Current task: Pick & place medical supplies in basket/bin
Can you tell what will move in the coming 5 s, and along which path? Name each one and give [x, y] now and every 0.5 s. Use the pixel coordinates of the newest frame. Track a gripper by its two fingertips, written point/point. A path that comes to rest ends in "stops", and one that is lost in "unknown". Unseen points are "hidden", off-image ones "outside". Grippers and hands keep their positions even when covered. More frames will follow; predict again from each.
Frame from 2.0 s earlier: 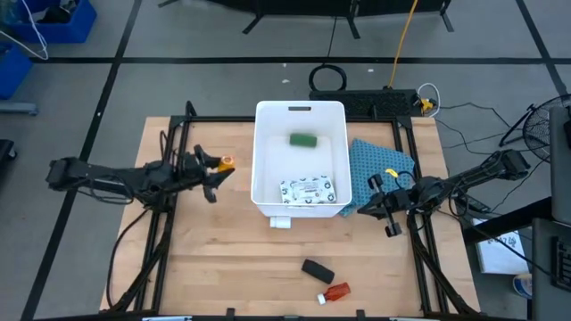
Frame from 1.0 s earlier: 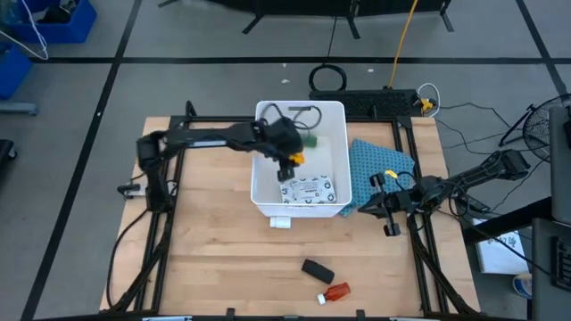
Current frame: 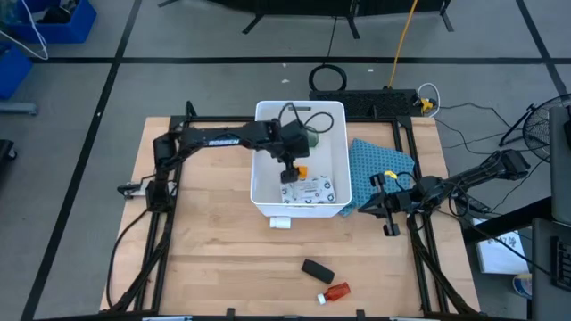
black bandage roll: [318, 271] [318, 271] [318, 271] [318, 271] [318, 271] hidden hidden hidden hidden hidden [326, 261]
robot's left gripper: [299, 155]/[300, 173] [261, 155]/[261, 158] [248, 180]/[248, 180] [234, 189]/[234, 189] [235, 185]/[235, 187] [232, 181]/[232, 181] [229, 176]/[229, 178] stops
robot's right gripper: [359, 211]/[359, 211] [359, 212]/[359, 212] [360, 211]/[360, 211] [360, 211]/[360, 211] [355, 211]/[355, 211] [331, 234]/[331, 233] [312, 269]/[313, 255] [307, 277]/[311, 264] [313, 280]/[318, 267] [317, 277]/[319, 269] [329, 264]/[326, 257]

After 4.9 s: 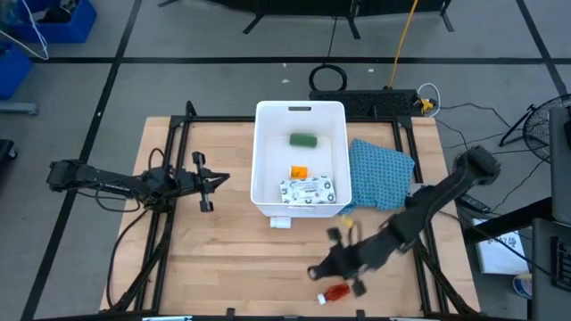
orange pill bottle: [298, 172] [298, 172] [298, 172] [298, 172] [298, 172] [296, 169] [299, 154] stops
black bandage roll: [319, 271] [358, 220] [342, 180] [304, 149] [309, 158] [315, 156] stops
robot's left gripper: [230, 175]/[230, 176] [230, 175]/[230, 177] [230, 175]/[230, 177] [230, 175]/[230, 177] [230, 175]/[230, 177] [230, 175]/[231, 177] [231, 176]/[231, 178] [232, 178]/[232, 179] [234, 181]/[234, 182] [231, 166]/[231, 168] [244, 188]/[245, 190]
robot's right gripper: [321, 275]/[318, 268] [356, 224]/[354, 219] [341, 185]/[341, 180] [303, 152]/[305, 148] [308, 163]/[310, 159] [307, 159]/[316, 146] [318, 154]/[321, 145] [337, 194]/[337, 193] [344, 207]/[344, 207] [352, 215]/[352, 215] [358, 216]/[358, 216]

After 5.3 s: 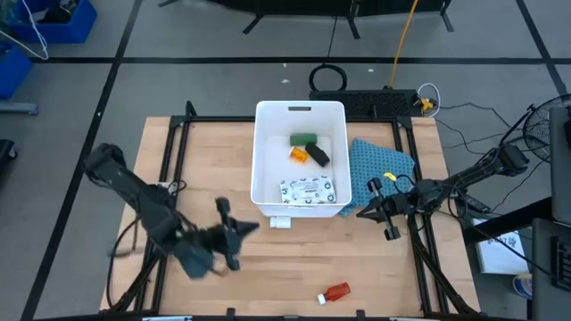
white pill bottle: [280, 222] [280, 222] [280, 222] [280, 222] [280, 222] [277, 222] [273, 223] [269, 224] [263, 222] hidden hidden
robot's left gripper: [259, 222]/[260, 223] [259, 227]/[259, 228] [280, 244]/[280, 244] [285, 236]/[284, 249] [284, 222]/[282, 242] [284, 217]/[283, 237] [285, 226]/[283, 239] [281, 242]/[280, 248] [269, 229]/[269, 239] [261, 218]/[270, 236] [250, 211]/[261, 230]
robot's right gripper: [358, 215]/[358, 215] [364, 208]/[364, 208] [369, 203]/[369, 203] stops

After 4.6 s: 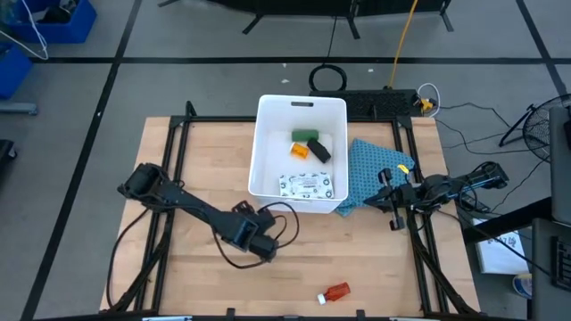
white pill bottle: hidden hidden hidden hidden [242, 223] [221, 177] [247, 160] [273, 144] [296, 133] [295, 148] hidden
robot's left gripper: [257, 216]/[268, 235] [250, 213]/[261, 231] [254, 220]/[259, 230] [253, 227]/[255, 238] [243, 220]/[240, 234] [219, 171]/[219, 185] [217, 161]/[217, 172] [247, 123]/[251, 135] [289, 130]/[292, 140] [288, 148]/[290, 157] [281, 161]/[282, 169]

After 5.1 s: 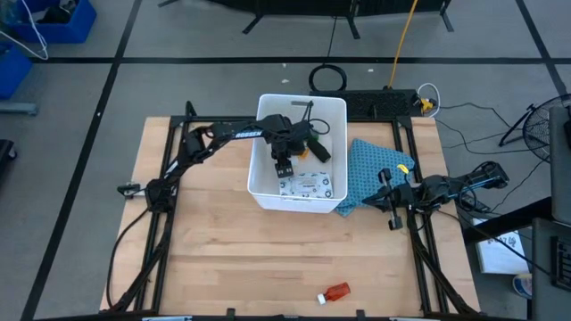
robot's left gripper: [279, 161]/[281, 169] [280, 156]/[281, 173] [287, 136]/[285, 158] [264, 137]/[263, 149] [241, 184]/[241, 185] [231, 198]/[231, 198] stops
robot's right gripper: [363, 201]/[363, 201] [363, 201]/[363, 201] [363, 201]/[363, 201] [363, 202]/[363, 202] [363, 202]/[363, 202] [363, 202]/[363, 202] [367, 201]/[367, 201] [343, 245]/[343, 245] [331, 296]/[325, 278] [336, 301]/[328, 280] [337, 306]/[329, 285]

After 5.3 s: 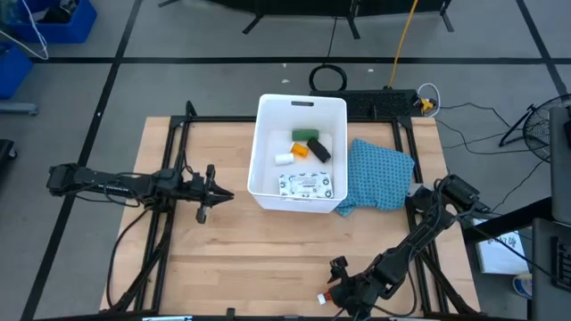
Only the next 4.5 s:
red bottle with white cap: [335, 292] [335, 292] [335, 292] [331, 292] [336, 277] [355, 237] [354, 197] [338, 162] [321, 127] [294, 144]
robot's right gripper: [336, 306]/[329, 285] [339, 301]/[332, 281] [339, 301]/[333, 282] [337, 295]/[334, 287] [338, 285]/[332, 275] [368, 230]/[364, 221] [374, 214]/[371, 205] [371, 178]/[372, 168] [329, 134]/[331, 125] [295, 142]/[295, 134]

